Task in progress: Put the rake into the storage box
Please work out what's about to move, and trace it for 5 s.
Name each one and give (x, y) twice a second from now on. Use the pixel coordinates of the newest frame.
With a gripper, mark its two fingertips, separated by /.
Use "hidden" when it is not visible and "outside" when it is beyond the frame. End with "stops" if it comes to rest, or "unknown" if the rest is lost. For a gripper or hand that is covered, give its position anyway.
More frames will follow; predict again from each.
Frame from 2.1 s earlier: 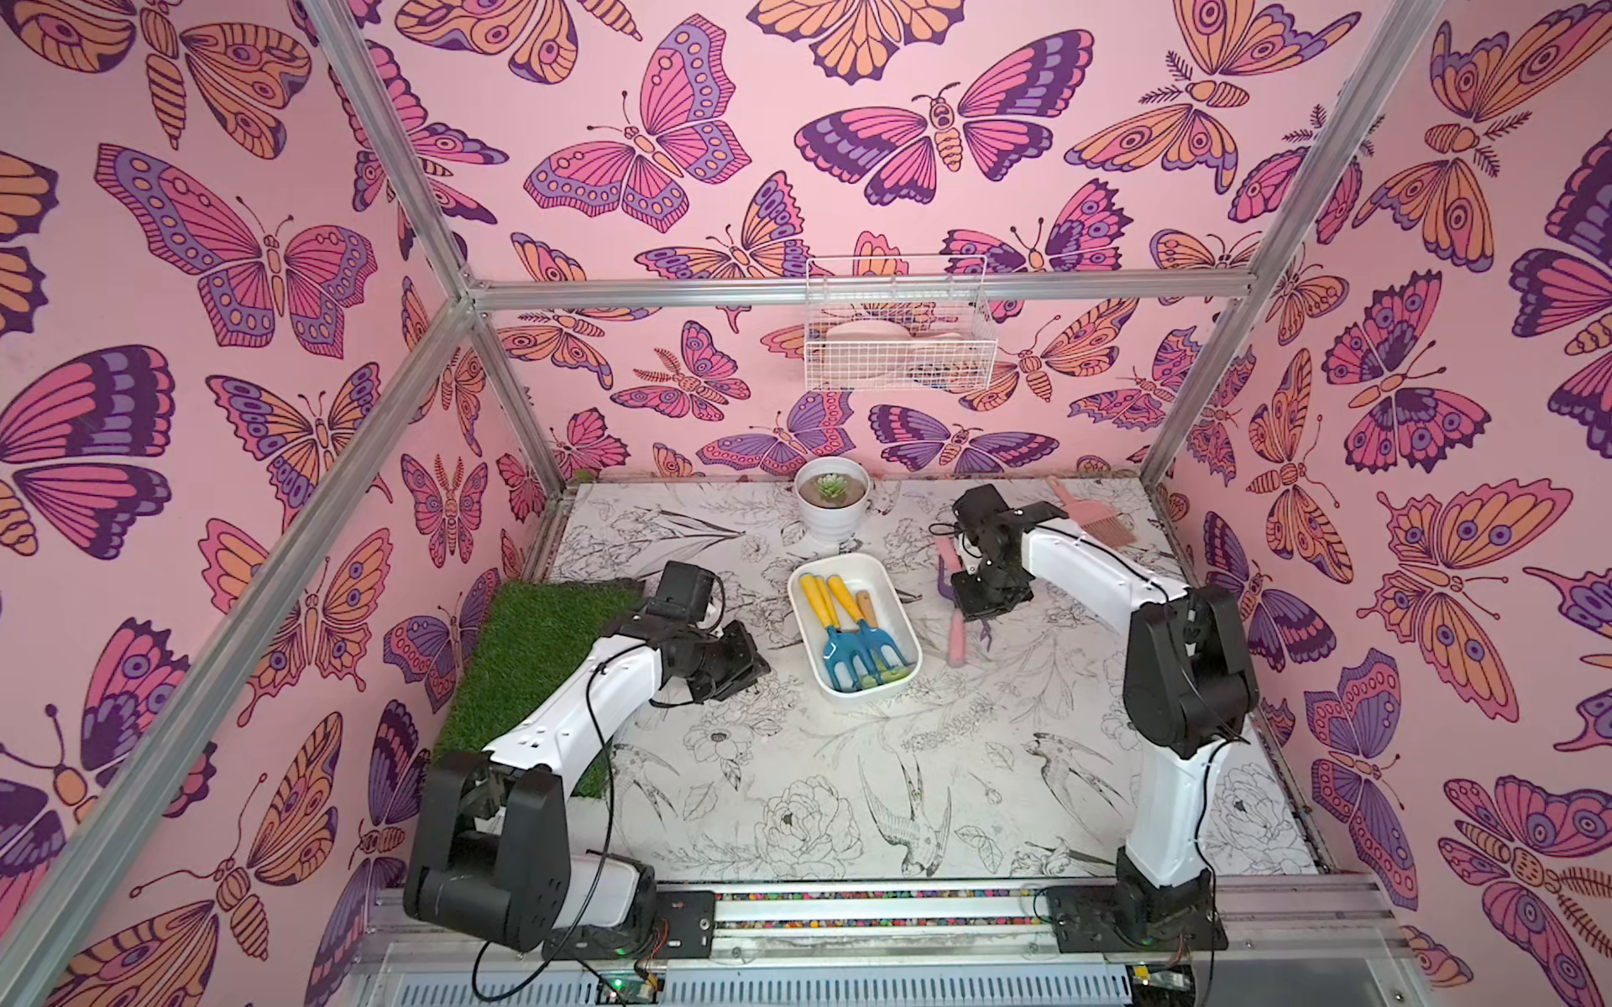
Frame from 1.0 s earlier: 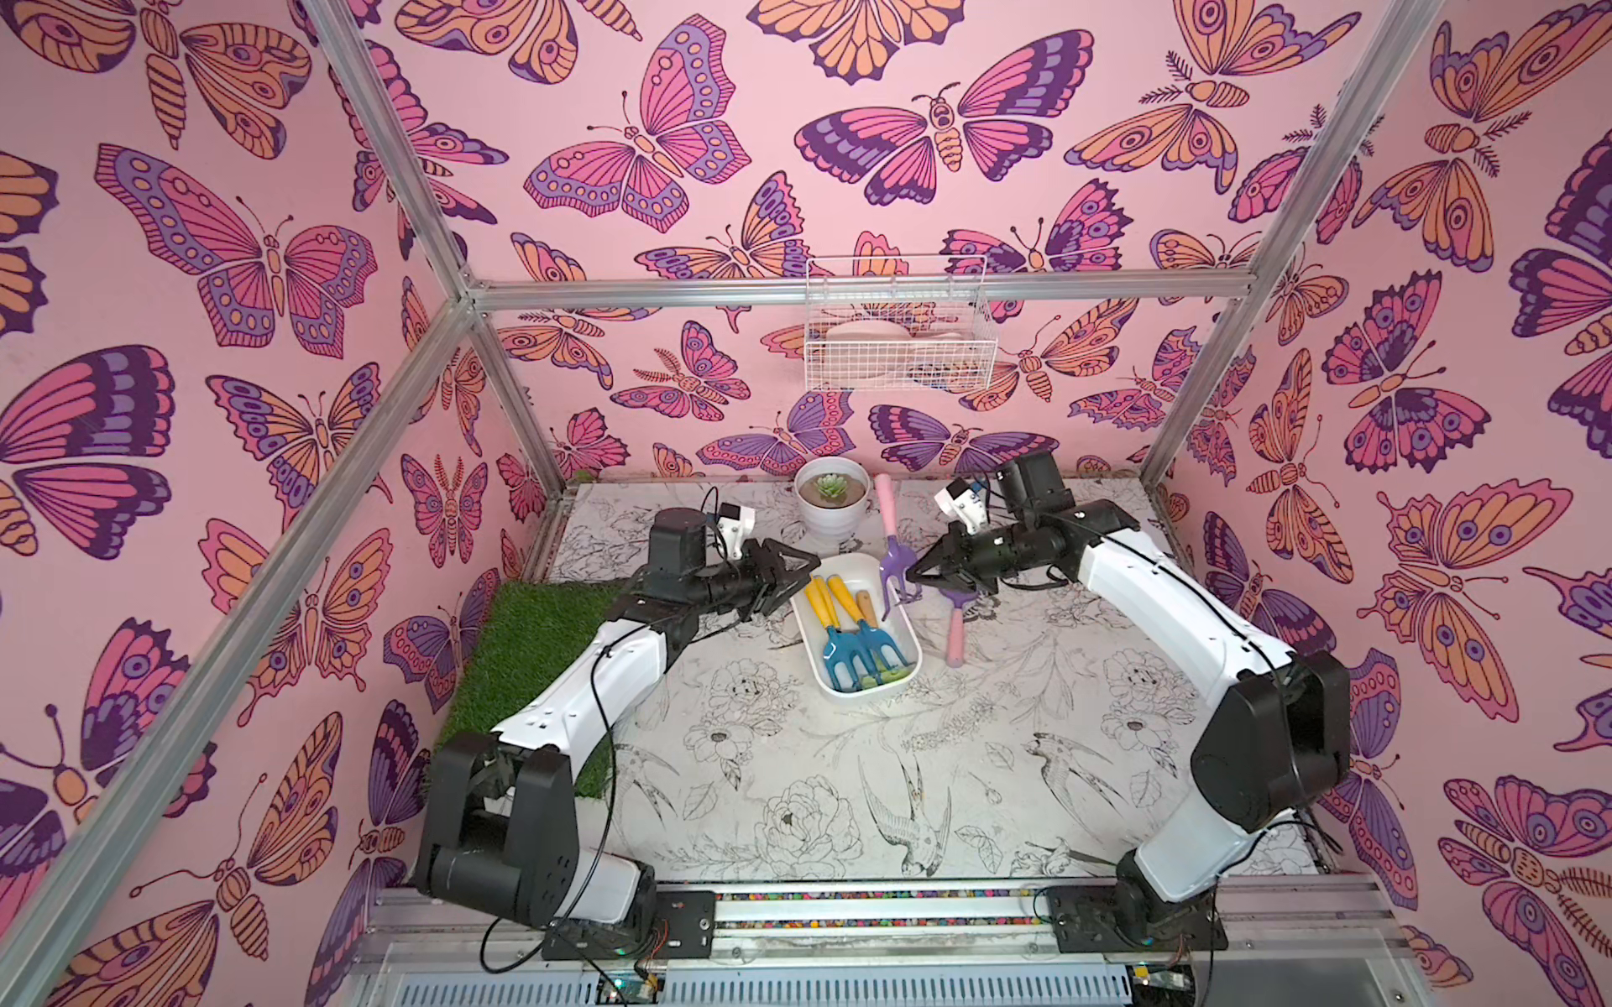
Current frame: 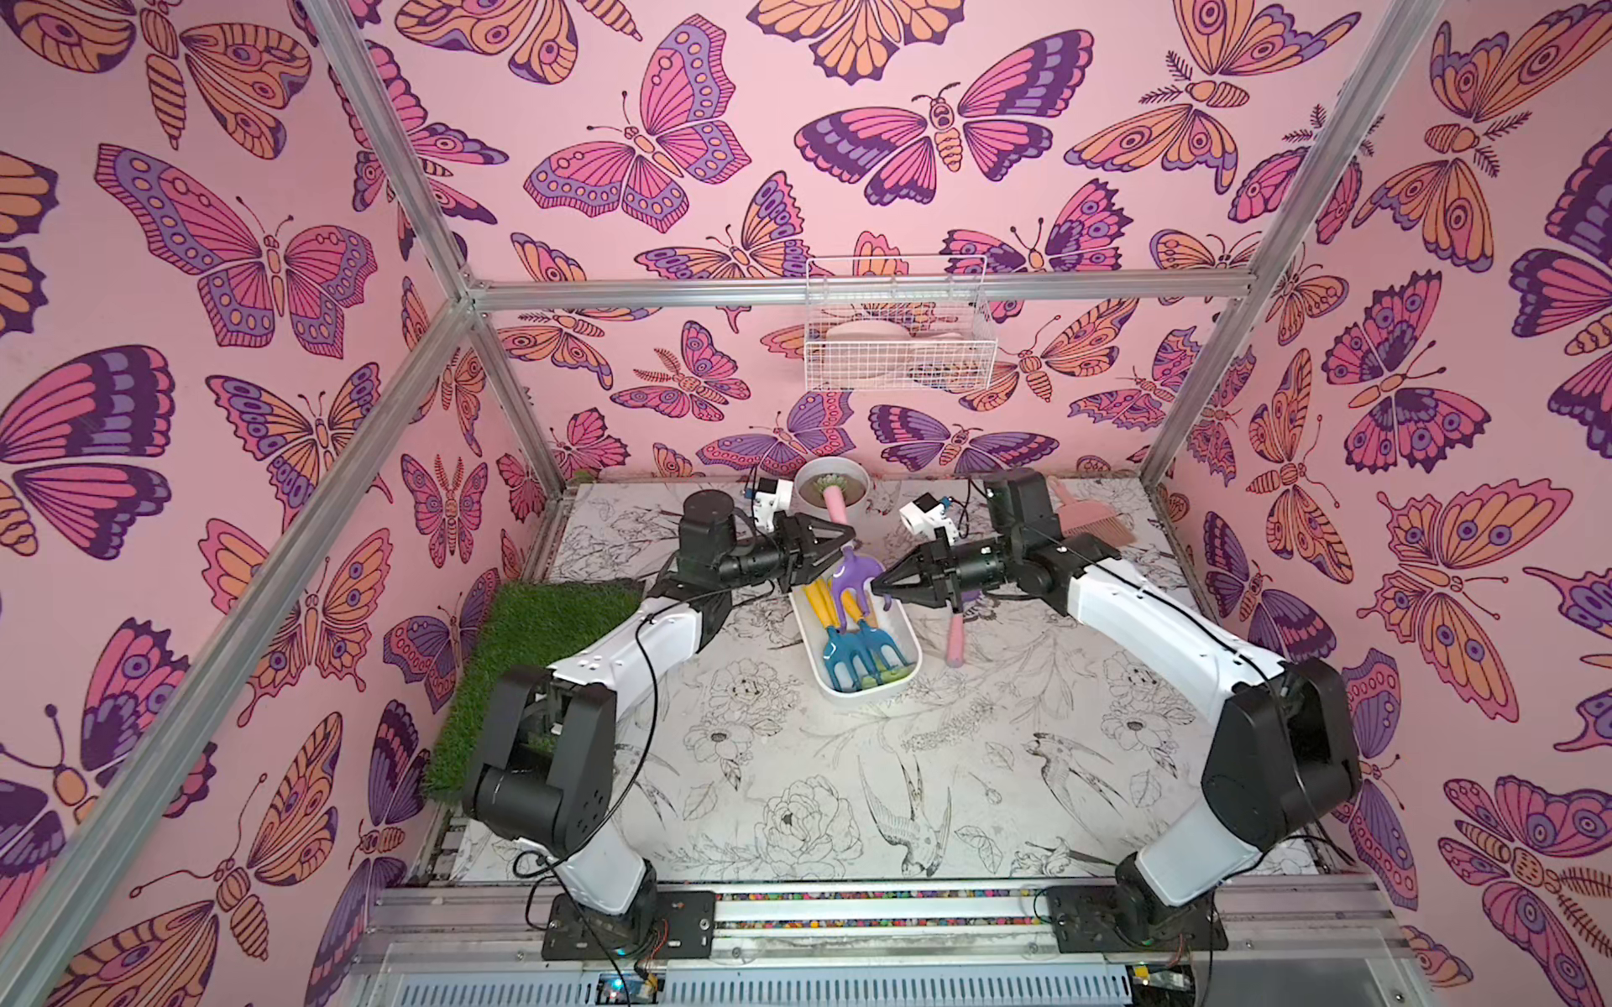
purple rake with pink handle: (846, 549) (861, 554) (856, 571) (849, 595) (862, 614) (873, 621) stops
robot's left gripper: (853, 546)/(856, 533) (867, 546)/(870, 539) (862, 566)/(866, 559) (849, 587)/(855, 580) (864, 605)/(871, 599) (873, 606)/(881, 600) (872, 607)/(884, 598) (858, 590)/(873, 579) (816, 574)/(833, 564) (741, 661)/(759, 650) (727, 689)/(745, 676)
robot's right gripper: (872, 587)/(873, 589) (886, 578)/(894, 595) (913, 560)/(929, 585) (960, 581)/(998, 594) (971, 600)/(1012, 614) (978, 611)/(1019, 623) (980, 612)/(1021, 625) (980, 615)/(1020, 627) (976, 607)/(1012, 618) (965, 603)/(1000, 614) (952, 601)/(982, 608)

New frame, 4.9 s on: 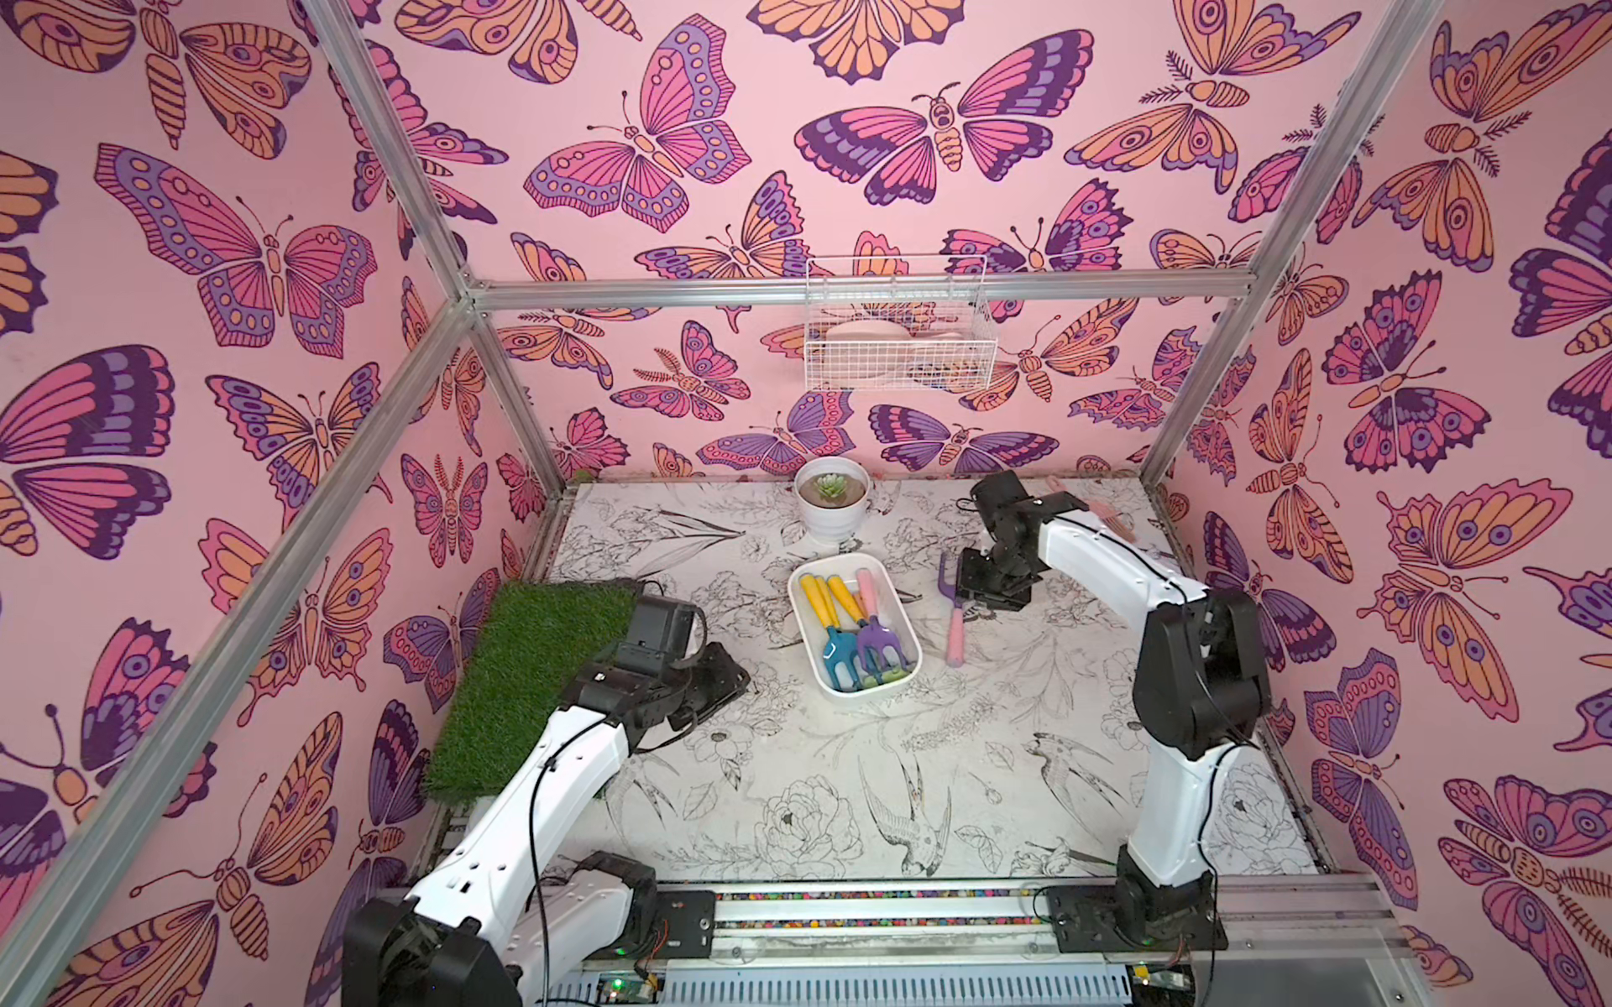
purple rake with pink handle: (957, 609) (957, 609) (963, 612) (972, 617) (960, 614) (882, 597) (848, 600) (840, 609) (834, 622) stops
robot's left gripper: (728, 690)/(747, 677) (731, 681)/(748, 668) (731, 675)/(749, 661) (748, 664)/(767, 649) (785, 641)/(800, 625) (802, 650)/(814, 634) (767, 659)/(780, 642) (757, 669)/(771, 651) (754, 670)/(768, 653) (722, 608)/(742, 594) (592, 609)/(659, 579)
robot's right gripper: (955, 598)/(987, 606) (947, 616)/(973, 621) (951, 625)/(967, 627) (969, 633)/(981, 634) (955, 635)/(966, 637) (876, 613)/(886, 613) (843, 614)/(855, 615) (837, 620)/(849, 621) (830, 610)/(868, 612) (887, 550)/(936, 546) (960, 540)/(1031, 531)

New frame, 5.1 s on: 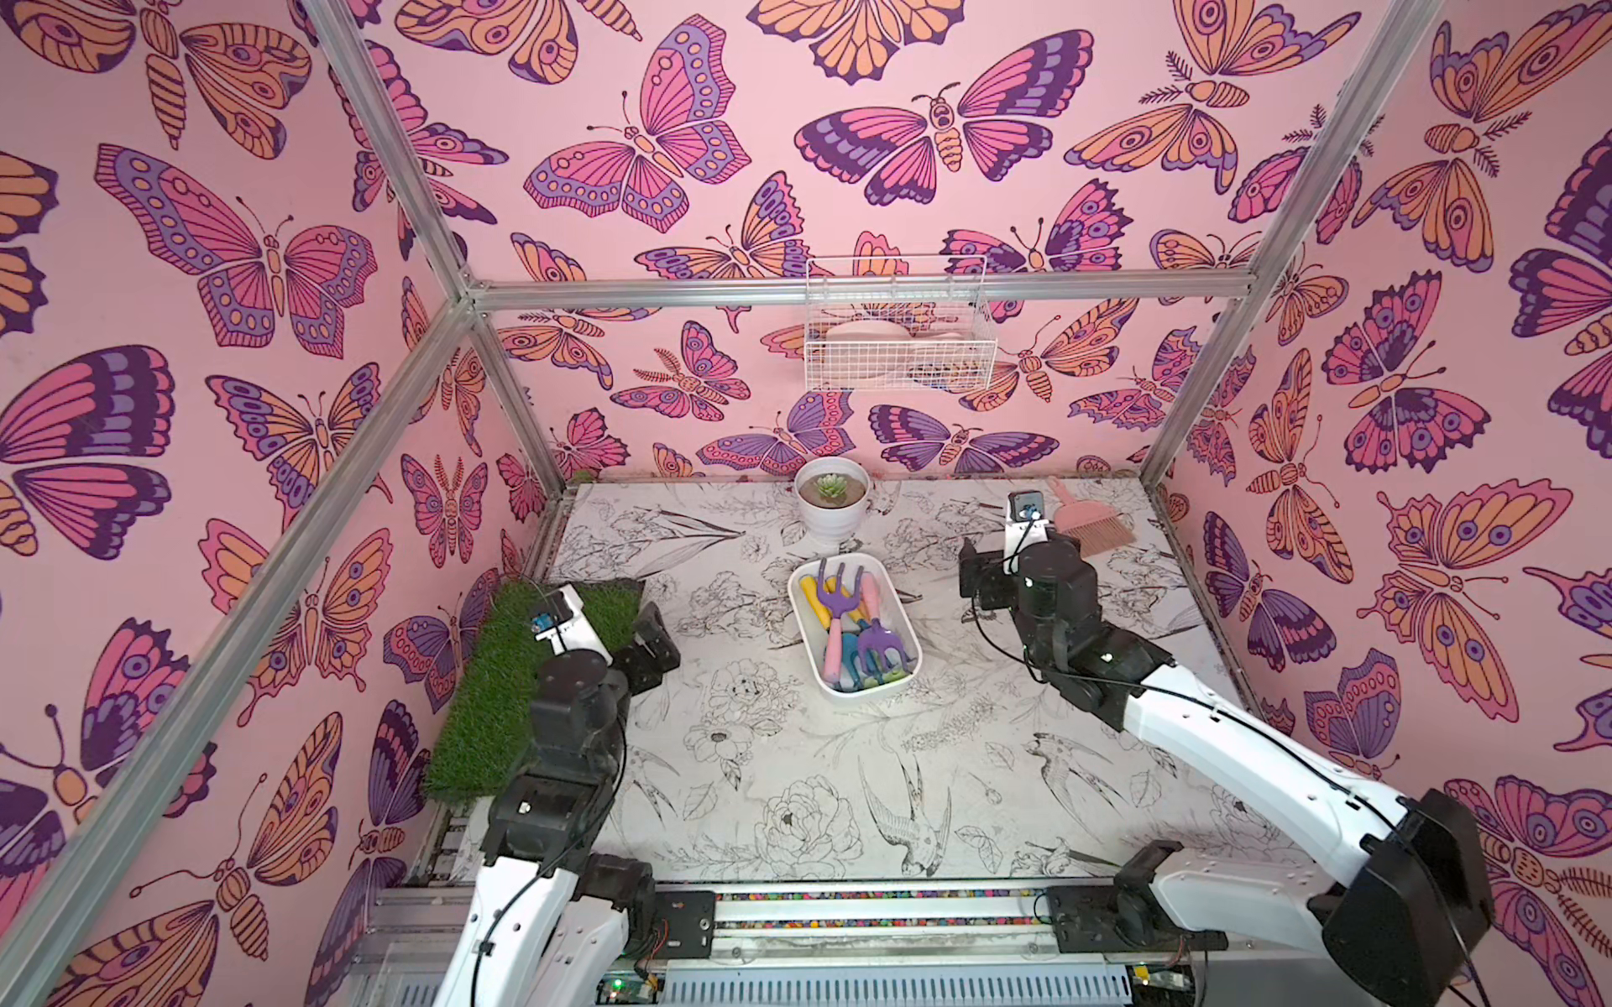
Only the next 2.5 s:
robot's left gripper: (584, 636)/(652, 606) (585, 676)/(654, 654) (593, 669)/(658, 650) (601, 635)/(663, 619) (615, 623)/(676, 613) (615, 623)/(676, 613)
robot's right gripper: (968, 541)/(1040, 532) (1050, 595)/(1120, 601) (1055, 611)/(1121, 616) (1074, 606)/(1138, 618) stops

